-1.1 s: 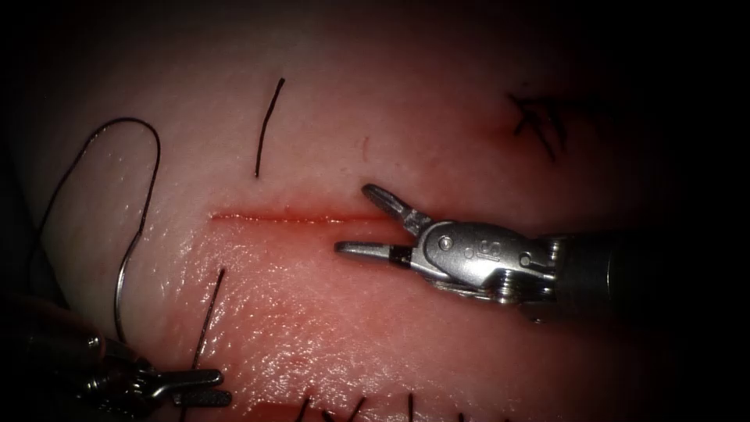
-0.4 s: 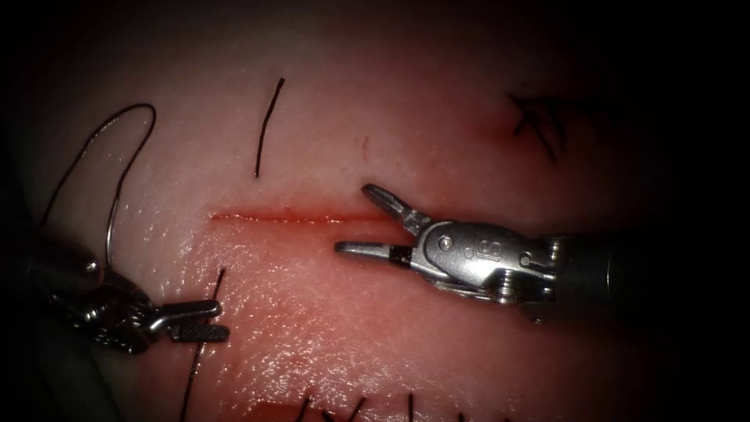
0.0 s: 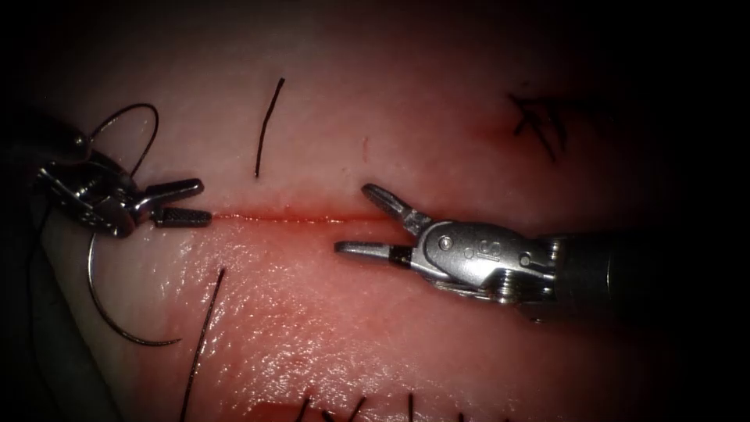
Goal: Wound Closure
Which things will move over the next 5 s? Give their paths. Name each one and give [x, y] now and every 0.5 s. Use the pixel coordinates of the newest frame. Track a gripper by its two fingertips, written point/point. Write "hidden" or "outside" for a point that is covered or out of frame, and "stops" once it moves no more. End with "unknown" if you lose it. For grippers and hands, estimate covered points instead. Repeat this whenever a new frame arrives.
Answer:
left gripper: [202, 185]/[210, 218] [196, 129]/[203, 162] [150, 198]/[159, 236] [161, 259]/[160, 302] [171, 321]/[161, 368] [181, 364]/[169, 387] [202, 381]/[189, 400] [210, 400]/[198, 417] [207, 405]/[197, 419] [207, 398]/[199, 411] [208, 389]/[204, 398]

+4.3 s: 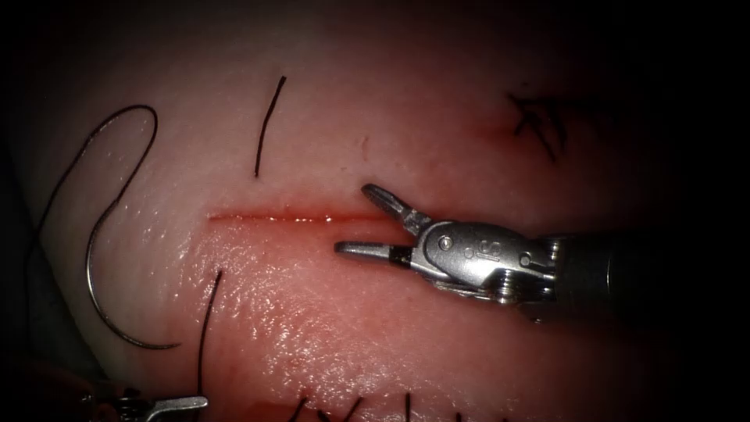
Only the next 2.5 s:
left gripper: [206, 402]/[197, 416] [208, 393]/[202, 403] [209, 383]/[207, 390] [223, 366]/[223, 370] [235, 343]/[235, 348] [234, 332]/[234, 338]
right gripper: [363, 188]/[335, 247] [363, 188]/[335, 247] [363, 188]/[335, 247] [344, 197]/[323, 261] [317, 208]/[306, 278] [297, 216]/[290, 286]

